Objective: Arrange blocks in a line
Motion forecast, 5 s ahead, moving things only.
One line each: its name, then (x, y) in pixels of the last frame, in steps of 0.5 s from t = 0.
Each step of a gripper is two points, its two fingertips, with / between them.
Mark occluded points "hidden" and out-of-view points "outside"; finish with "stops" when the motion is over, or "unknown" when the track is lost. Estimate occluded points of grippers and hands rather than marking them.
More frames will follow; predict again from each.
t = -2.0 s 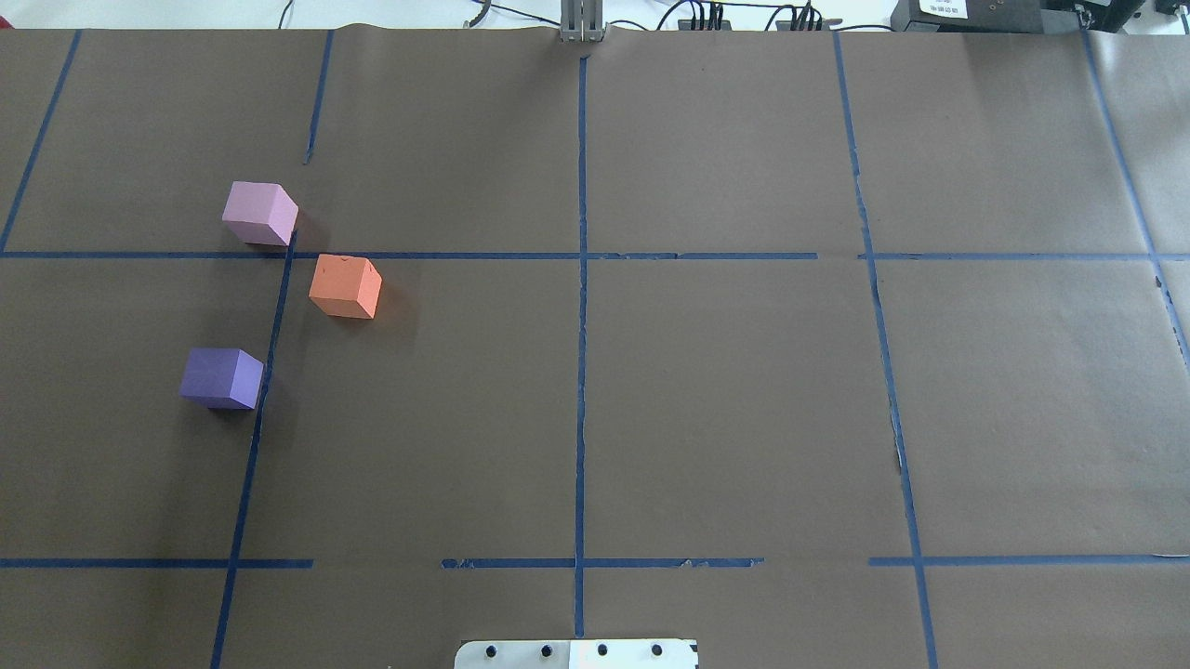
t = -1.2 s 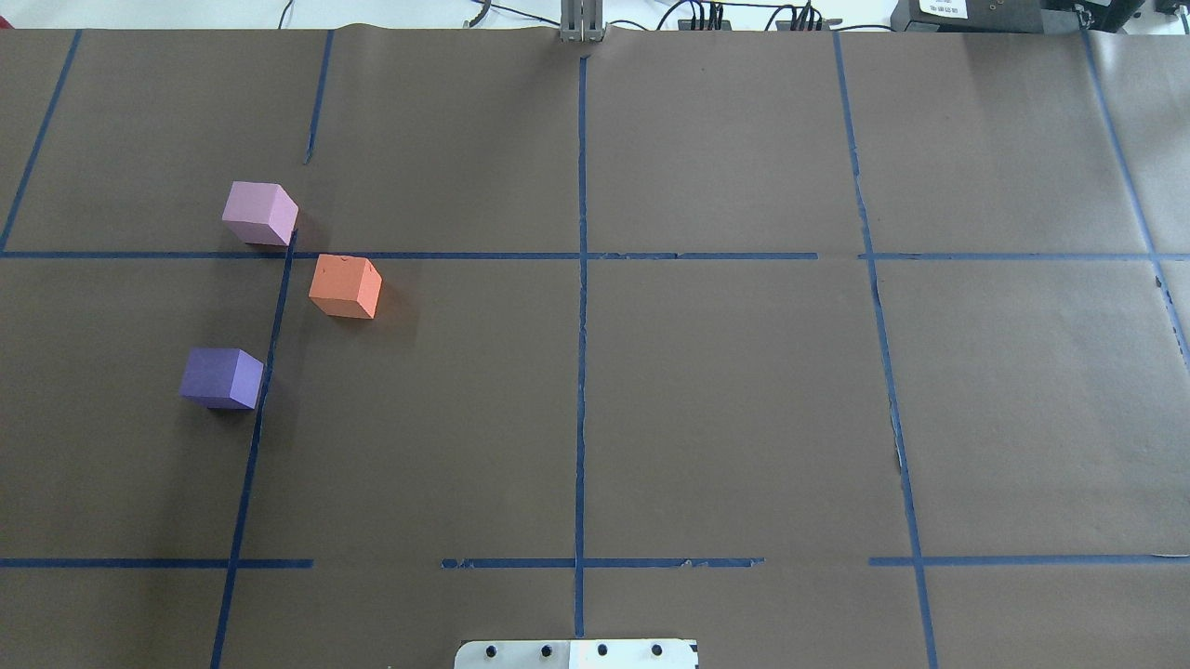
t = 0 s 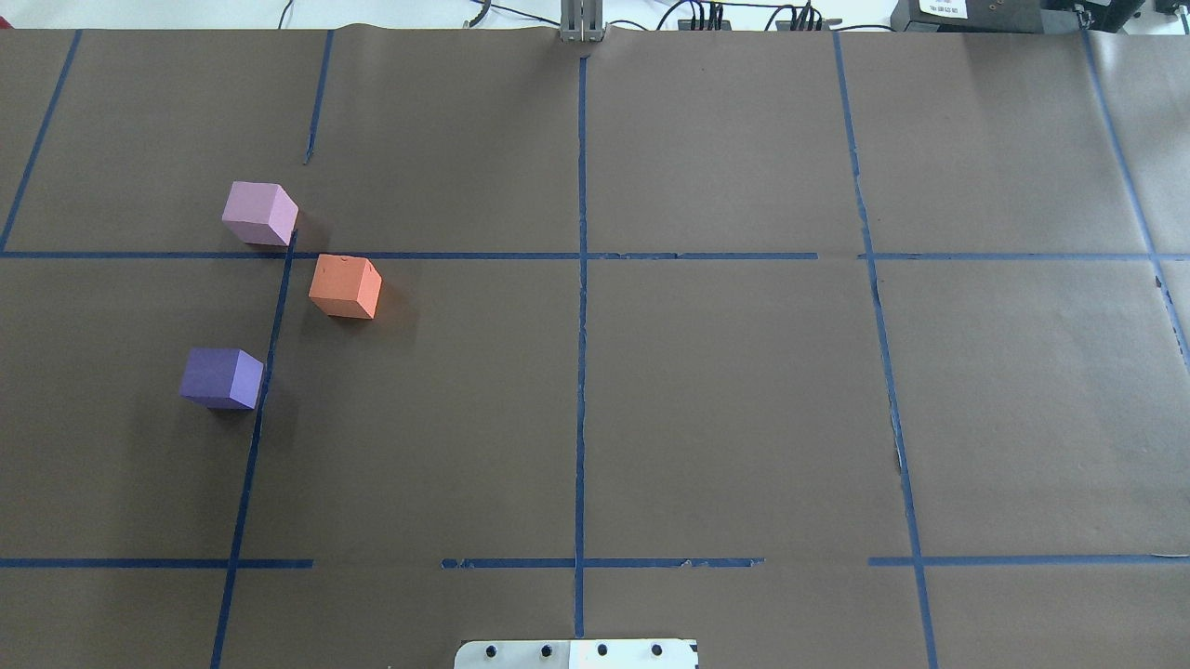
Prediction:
orange block: (346, 286) (346, 286) (346, 286) (346, 286) (346, 286) (346, 286) (346, 286) (346, 286) (346, 286) (341, 276) (311, 250)
robot's left gripper: outside (48, 231)/(117, 244) (196, 235)/(264, 242) (287, 274)/(355, 274) (294, 284)/(361, 284) (298, 288)/(364, 288) (305, 291)/(370, 292) (309, 292)/(373, 292) (314, 292)/(374, 293) (333, 293)/(377, 294) (295, 250)/(337, 251)

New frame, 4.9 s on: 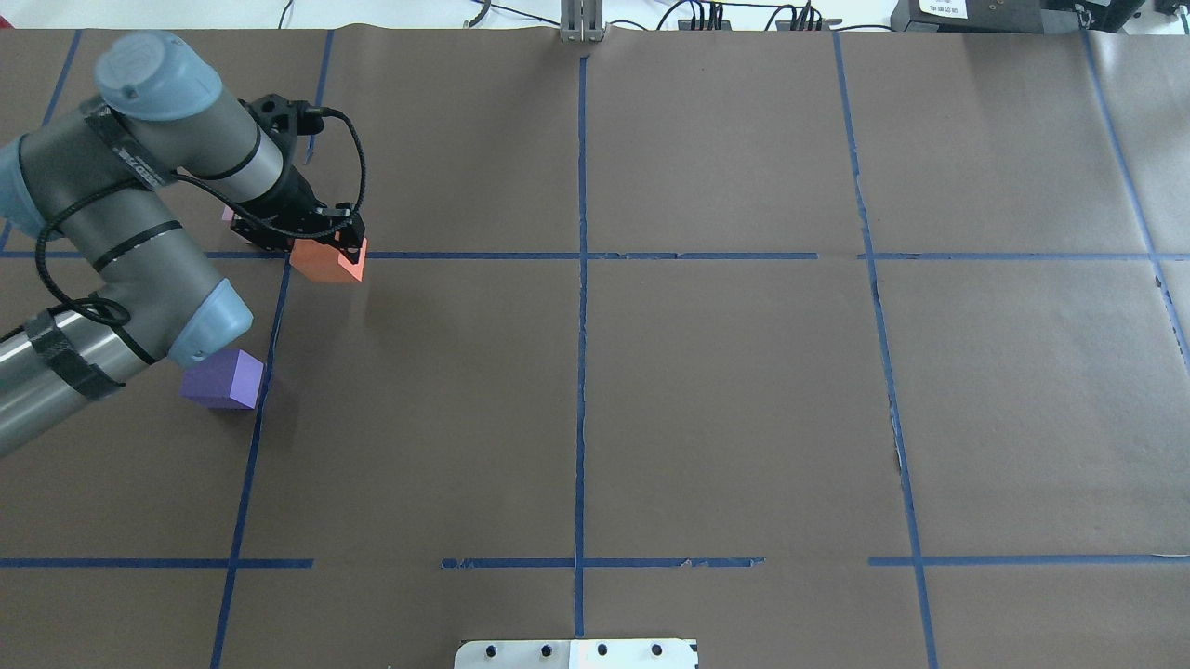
orange block: (329, 253) (237, 238) (208, 254) (215, 274) (228, 286) (232, 288) stops
robot's left gripper: (313, 261)/(354, 261) (219, 237)/(263, 239) (187, 260)/(231, 264) (198, 279)/(240, 282) (213, 291)/(254, 295) (216, 294)/(256, 297) (217, 293)/(257, 297) (218, 295)/(259, 299) (204, 290)/(267, 296) (202, 280)/(266, 284) (183, 257)/(251, 259)

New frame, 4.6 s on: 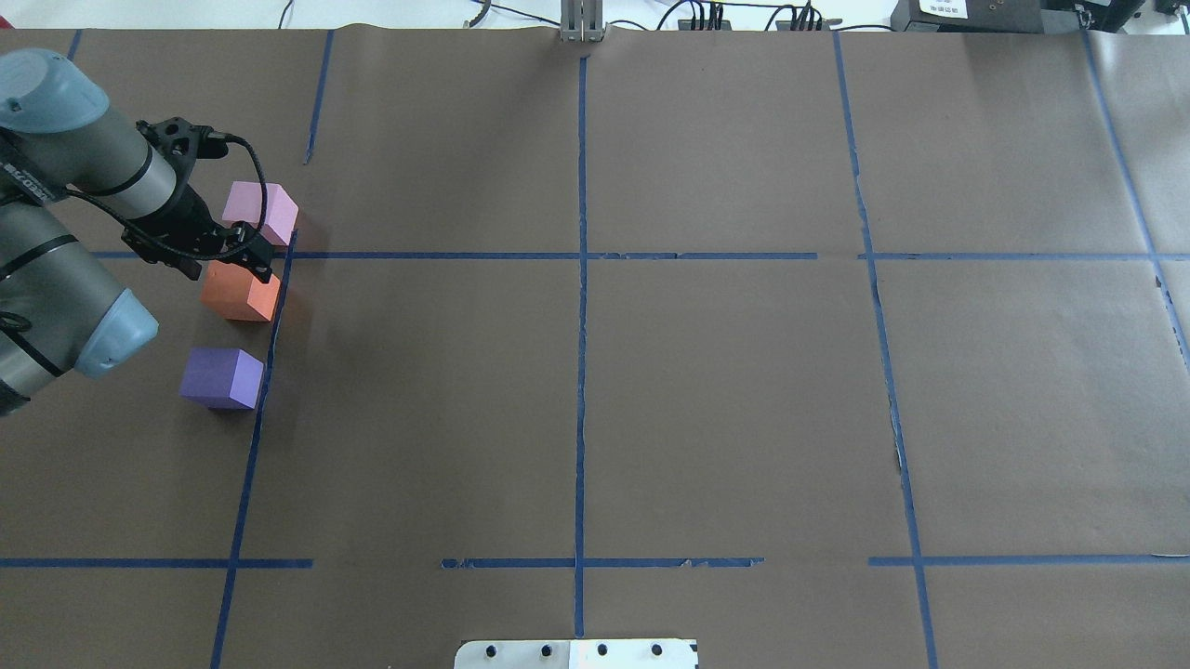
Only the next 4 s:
robot's left gripper: (200, 274)/(264, 278) (179, 251)/(248, 253) (91, 202)/(159, 214) outside outside outside outside stops

